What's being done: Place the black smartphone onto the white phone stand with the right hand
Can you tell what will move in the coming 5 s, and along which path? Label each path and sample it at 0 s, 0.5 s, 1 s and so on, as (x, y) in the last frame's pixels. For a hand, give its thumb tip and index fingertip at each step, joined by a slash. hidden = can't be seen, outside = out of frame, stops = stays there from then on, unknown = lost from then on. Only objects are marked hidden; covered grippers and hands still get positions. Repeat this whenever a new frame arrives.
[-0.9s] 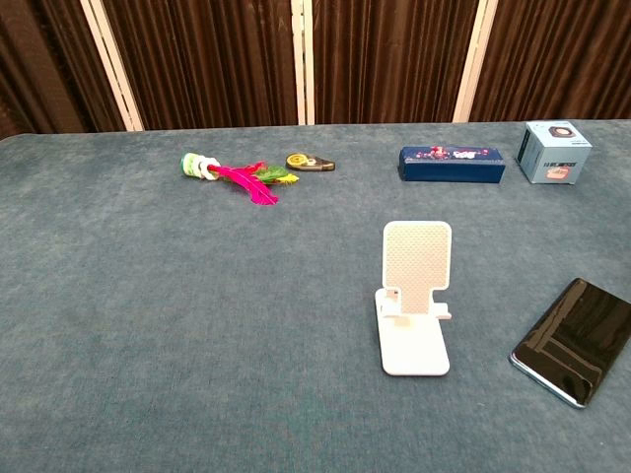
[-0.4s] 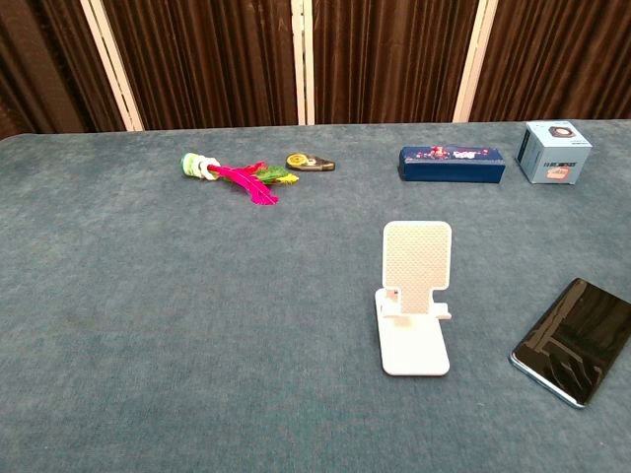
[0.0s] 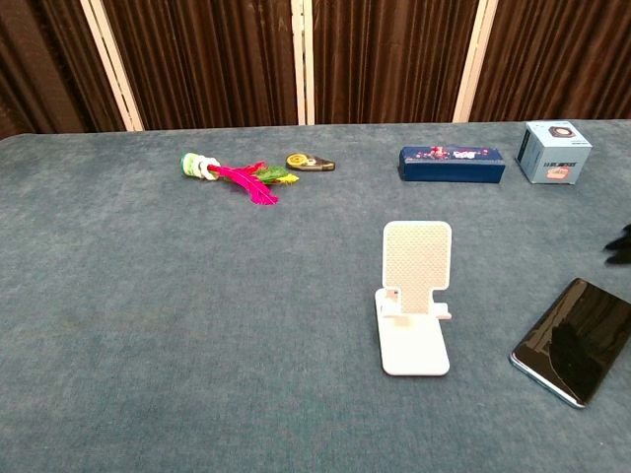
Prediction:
black smartphone: (579, 338) (579, 338) (579, 338) (579, 338) (577, 334) (580, 273) (534, 205) (478, 170) (445, 202) (437, 214) (435, 225)
right robot hand: (629, 296)/(605, 262) (629, 340)/(539, 307) (629, 347)/(514, 310) (629, 353)/(507, 327) (621, 357)/(515, 330) (622, 291)/(525, 269) (572, 230)/(481, 211) (513, 209)/(426, 195) (476, 254)/(391, 243) (472, 262)/(385, 259) (470, 272)/(385, 270)

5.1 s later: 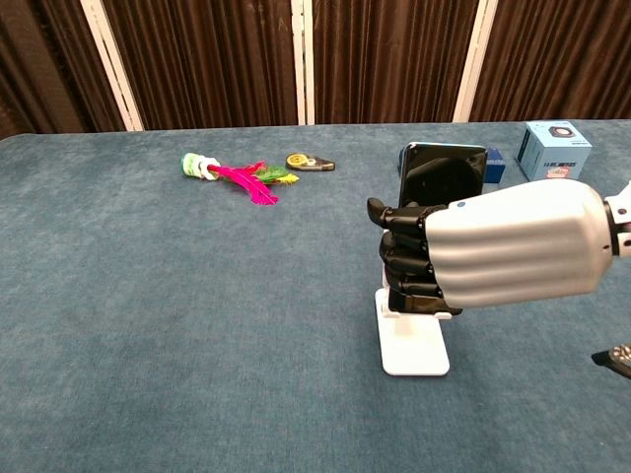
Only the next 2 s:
right robot hand: (470, 274)/(385, 272) (471, 275)/(386, 274) (481, 277)/(404, 282) (515, 209)/(417, 203) outside

